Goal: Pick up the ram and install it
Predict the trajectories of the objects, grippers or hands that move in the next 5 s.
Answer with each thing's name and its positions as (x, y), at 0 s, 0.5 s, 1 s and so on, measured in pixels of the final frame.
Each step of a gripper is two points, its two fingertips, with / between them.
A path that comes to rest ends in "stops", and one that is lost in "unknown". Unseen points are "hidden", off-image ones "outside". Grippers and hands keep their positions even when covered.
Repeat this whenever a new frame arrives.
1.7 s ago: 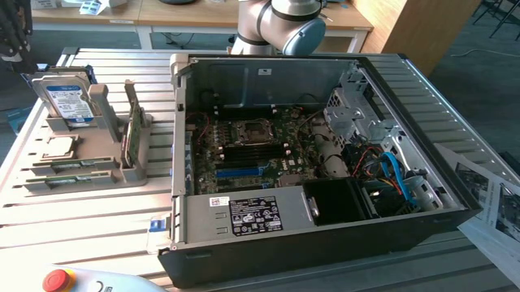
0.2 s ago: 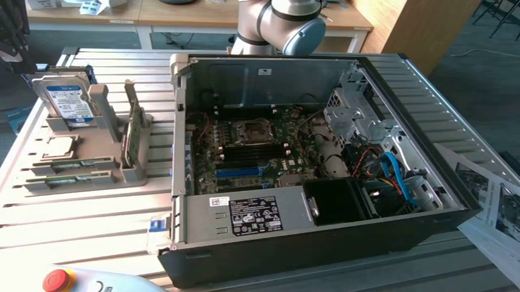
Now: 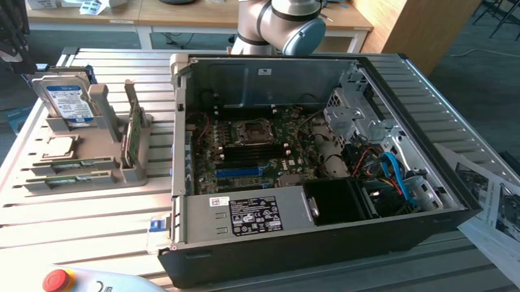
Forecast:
gripper: (30, 74)/(30, 74) (30, 75)/(29, 75) (28, 77)/(28, 77) (28, 77)/(28, 77) (29, 78)/(29, 78) (31, 82)/(31, 83) (34, 87)/(34, 87) (36, 91)/(36, 91) (39, 96)/(39, 96) (42, 100)/(41, 100) (44, 104)/(44, 104)

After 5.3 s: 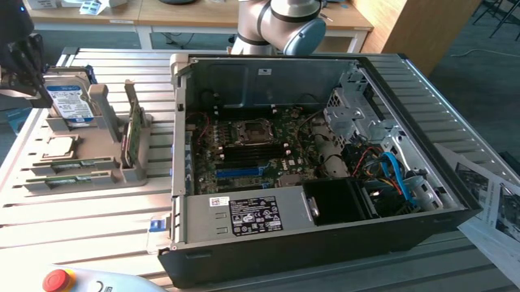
gripper: (46, 107)/(46, 107) (47, 109)/(47, 109) (47, 109)/(47, 109) (47, 109)/(47, 109) (47, 109)/(47, 109) (48, 106)/(46, 112) (48, 106)/(46, 112) (51, 106)/(46, 118) (54, 111)/(49, 122) stops

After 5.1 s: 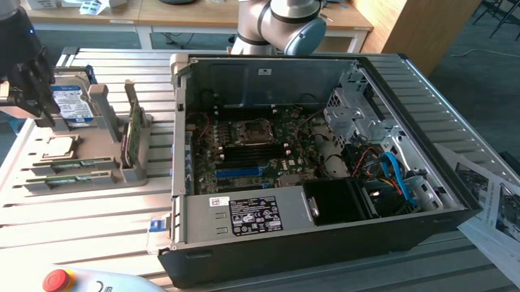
gripper: (54, 114)/(49, 126) (53, 118)/(48, 130) (52, 119)/(47, 131) (52, 119)/(47, 131) (52, 118)/(47, 131) (52, 121)/(48, 129) (52, 121)/(49, 129) (53, 122)/(49, 130) (54, 124)/(51, 133) (56, 127)/(53, 136) (58, 131)/(55, 139)

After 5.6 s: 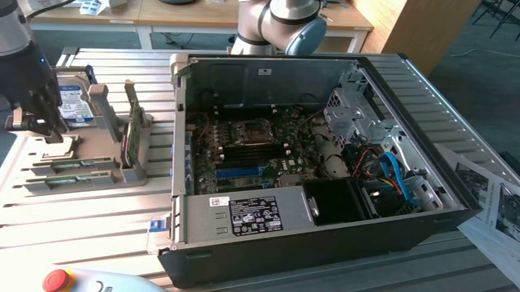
gripper: (60, 134)/(57, 142) (62, 137)/(59, 145) (63, 140)/(60, 148) (64, 141)/(61, 149) (63, 142)/(60, 150) (62, 144)/(59, 153) (61, 148)/(58, 156) (61, 148)/(58, 157) (62, 149)/(59, 157) (64, 149)/(62, 158) (67, 150)/(64, 158)

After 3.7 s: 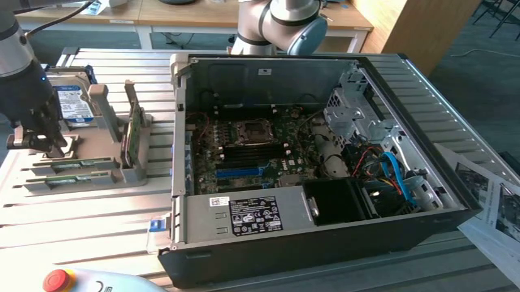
gripper: (61, 148)/(58, 157) (63, 149)/(60, 158) (65, 149)/(63, 158) (68, 150)/(65, 158) (70, 150)/(68, 158) (71, 150)/(68, 158) (71, 150)/(69, 158) (72, 151)/(70, 160) (73, 154)/(71, 162) stops

